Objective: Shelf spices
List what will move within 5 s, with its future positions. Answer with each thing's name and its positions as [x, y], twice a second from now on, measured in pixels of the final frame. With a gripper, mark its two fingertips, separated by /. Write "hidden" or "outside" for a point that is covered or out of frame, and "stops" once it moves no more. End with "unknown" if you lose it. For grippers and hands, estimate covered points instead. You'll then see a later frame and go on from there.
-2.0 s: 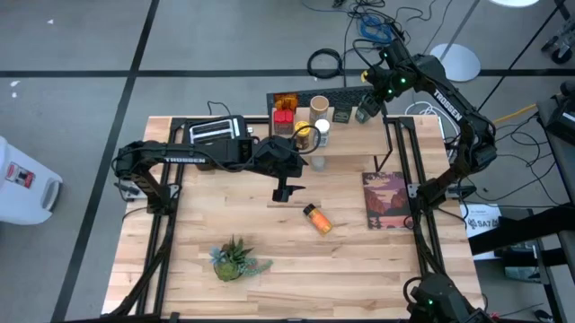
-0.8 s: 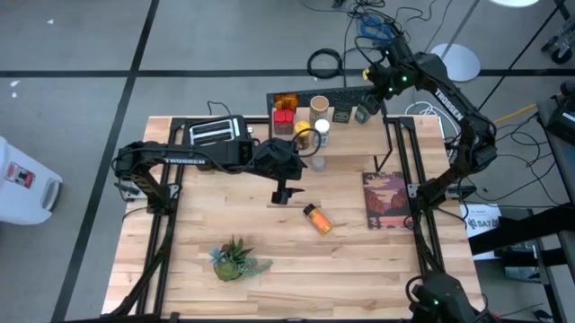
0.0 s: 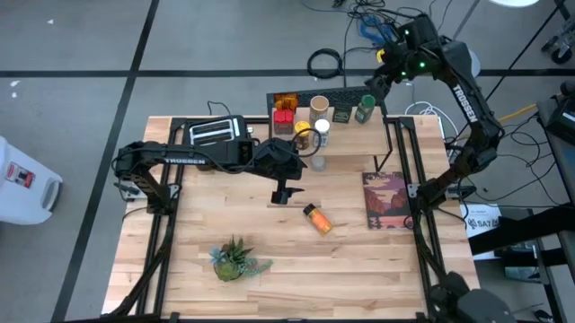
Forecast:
robot's left gripper: [307, 167]/[304, 190] [307, 167]/[304, 190] [306, 170]/[303, 192] [304, 193]/[300, 215] [309, 203]/[309, 223] [301, 203]/[303, 223] [300, 208]/[305, 225] [305, 211]/[309, 228] [308, 212]/[311, 229] [311, 210]/[314, 227] [306, 216]/[309, 232]
robot's right gripper: [366, 83]/[373, 74] [361, 97]/[367, 87] [361, 126]/[364, 114] [361, 172]/[359, 158] [359, 213]/[356, 200] [338, 230]/[337, 218] [326, 224]/[329, 213] [315, 230]/[317, 219] [315, 230]/[317, 220] [322, 230]/[324, 220] [328, 223]/[332, 214]

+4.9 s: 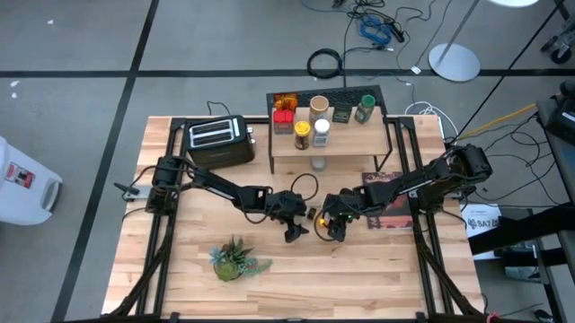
orange spice bottle with black cap: [321, 218] [321, 216] [319, 213] [318, 210] [313, 205] [312, 203] [313, 200] [314, 198] stops
robot's left gripper: [305, 216]/[308, 232] [307, 217]/[310, 232] [309, 217]/[312, 231] [311, 211]/[315, 225] [309, 207]/[314, 219] [316, 199]/[319, 213] [319, 198]/[319, 215] [312, 190]/[311, 208] [321, 189]/[320, 208] [318, 193]/[317, 205] [317, 192]/[316, 205]
robot's right gripper: [330, 226]/[333, 217] [324, 223]/[328, 214] [322, 222]/[325, 213] [322, 219]/[324, 212] [317, 216]/[319, 209] [318, 211]/[319, 203] [321, 209]/[322, 201] [318, 207]/[319, 199] [316, 208]/[316, 199] [315, 208]/[315, 199] [319, 212]/[319, 196]

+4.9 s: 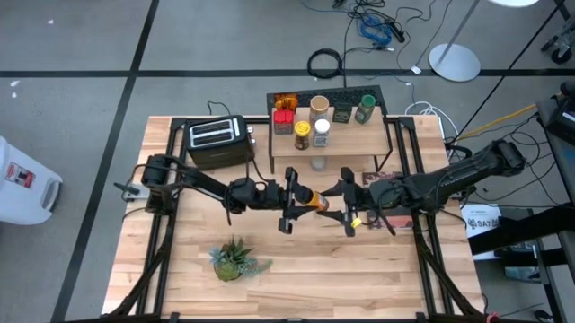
orange spice bottle with black cap: [312, 197] [308, 191] [310, 188] [313, 185] [314, 183] stops
robot's left gripper: [318, 194]/[317, 206] [316, 187]/[316, 200] [319, 180]/[319, 192] [320, 179]/[320, 191] [320, 179]/[320, 191] stops
robot's right gripper: [317, 212]/[316, 198] [331, 205]/[331, 188] [338, 196]/[338, 176] [333, 182]/[332, 162] [324, 183]/[321, 163] [320, 185]/[316, 166] [314, 190]/[310, 170] [314, 188]/[310, 169] [314, 186]/[311, 171] stops

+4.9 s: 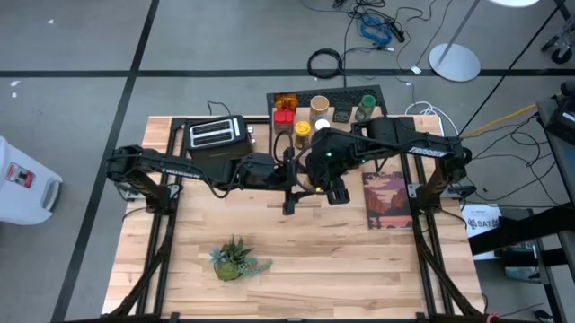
orange spice bottle with black cap: [314, 181] [316, 178] [319, 172] [325, 159] [338, 141] [349, 121] [355, 110] [355, 113] [358, 123] stops
robot's left gripper: [318, 175]/[318, 193] [319, 174]/[319, 195] [319, 174]/[319, 194] [317, 176]/[317, 196] [318, 179]/[318, 199] [319, 183]/[318, 203] [320, 189]/[319, 208] [321, 195]/[319, 214] stops
robot's right gripper: [314, 184]/[312, 171] [319, 178]/[317, 165] [324, 172]/[322, 159] [329, 159]/[329, 145] [339, 143]/[341, 130] [351, 122]/[354, 110] [356, 109]/[360, 99] [354, 111]/[358, 102] [359, 121]/[363, 113] stops

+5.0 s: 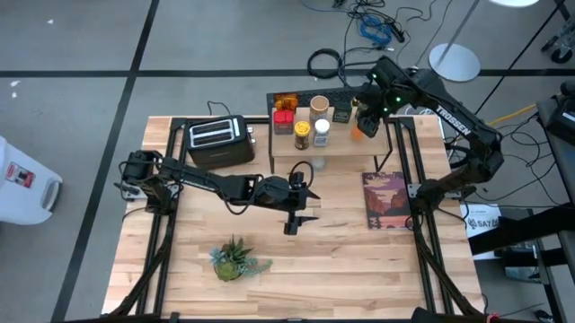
robot's left gripper: [320, 198]/[318, 218] [320, 198]/[318, 218] [320, 199]/[318, 218] [320, 199]/[318, 218] [320, 199]/[318, 218] [320, 197]/[318, 217] [316, 184]/[315, 204] [311, 170]/[311, 190] [309, 165]/[309, 187] [307, 163]/[308, 184] [298, 158]/[299, 180]
robot's right gripper: [359, 124]/[364, 115] [355, 125]/[360, 117] [353, 129]/[358, 121] [353, 131]/[358, 121] [355, 130]/[363, 116] [370, 120]/[378, 104] [359, 135]/[362, 117] [321, 166]/[318, 145] [312, 174]/[308, 154] [314, 175]/[309, 155] [317, 174]/[312, 154]

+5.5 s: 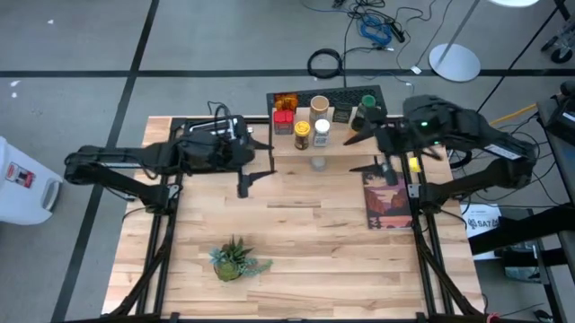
robot's left gripper: [277, 148]/[279, 171] [249, 143]/[252, 165] [231, 148]/[235, 169] [231, 157]/[234, 177] [230, 162]/[233, 181] [231, 165]/[234, 183] [230, 160]/[233, 177] stops
robot's right gripper: [347, 169]/[342, 146] [371, 171]/[365, 149] [368, 180]/[362, 158] [360, 192]/[354, 172] [365, 192]/[360, 171] [367, 189]/[363, 169] [374, 187]/[370, 168] [369, 178]/[368, 160] [367, 170]/[368, 154] stops

